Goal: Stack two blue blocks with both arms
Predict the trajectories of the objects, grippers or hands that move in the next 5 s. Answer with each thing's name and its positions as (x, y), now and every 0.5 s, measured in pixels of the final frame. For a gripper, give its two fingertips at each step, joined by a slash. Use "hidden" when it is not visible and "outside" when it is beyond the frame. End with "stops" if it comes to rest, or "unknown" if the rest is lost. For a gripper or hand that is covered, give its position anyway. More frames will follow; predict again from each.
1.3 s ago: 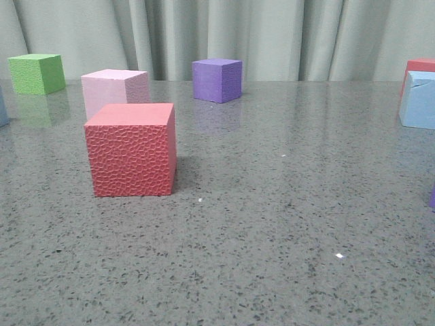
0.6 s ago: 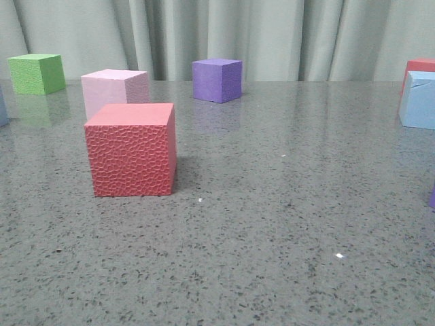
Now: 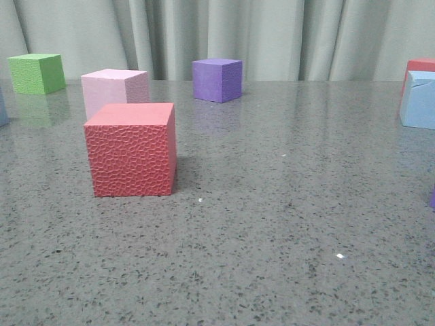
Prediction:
robot's right gripper: outside outside outside outside outside outside outside outside outside outside (426, 50)/outside

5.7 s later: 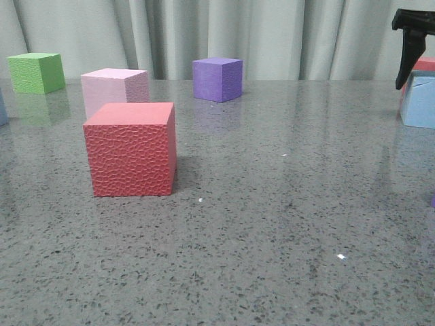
light blue block: (423, 100) (423, 100) (424, 87) (388, 55) (301, 54) (256, 69) (254, 94) (253, 94) (252, 94) (250, 99) (249, 101)
robot's right gripper: (406, 85)/outside (407, 88)/outside (411, 88)/outside (355, 33)/(395, 41) (272, 44)/(309, 54) (233, 55)/(270, 67) (231, 81)/(267, 92) (230, 80)/(266, 91) (229, 80)/(266, 91) (225, 78)/(270, 92) (222, 52)/(269, 67)

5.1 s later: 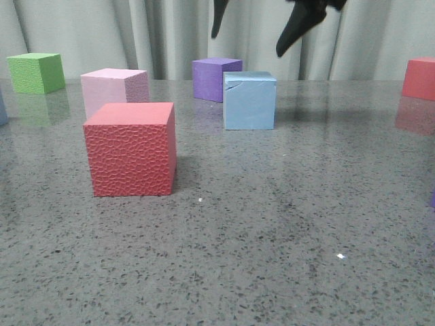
robot's right gripper: (222, 34)/(269, 50) outside/(330, 1) outside outside outside outside stops

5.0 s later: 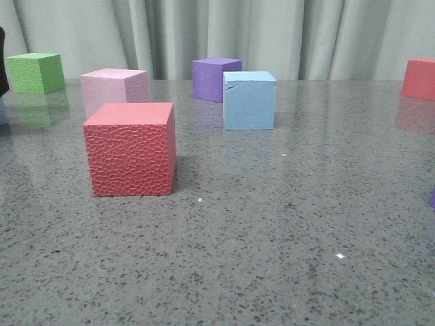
light blue block: (1, 105) (1, 105) (1, 105) (2, 81) (19, 43) (85, 4) (163, 3) (204, 8) (218, 7) (233, 13) (240, 29)
robot's left gripper: outside outside outside outside outside outside outside outside outside outside outside/(230, 8)

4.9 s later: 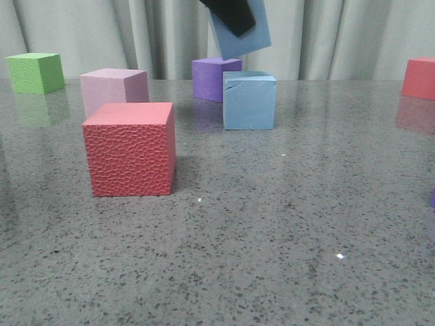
light blue block: (239, 29) (247, 29) (247, 34) (244, 41) (245, 41) (246, 44) (248, 50) stops
robot's left gripper: (222, 0)/(230, 8) outside/(238, 8) (230, 11)/(236, 21) (230, 17)/(235, 27) (231, 17)/(237, 27) (230, 17)/(236, 28) (228, 17)/(236, 30) (220, 19)/(233, 33) outside outside outside

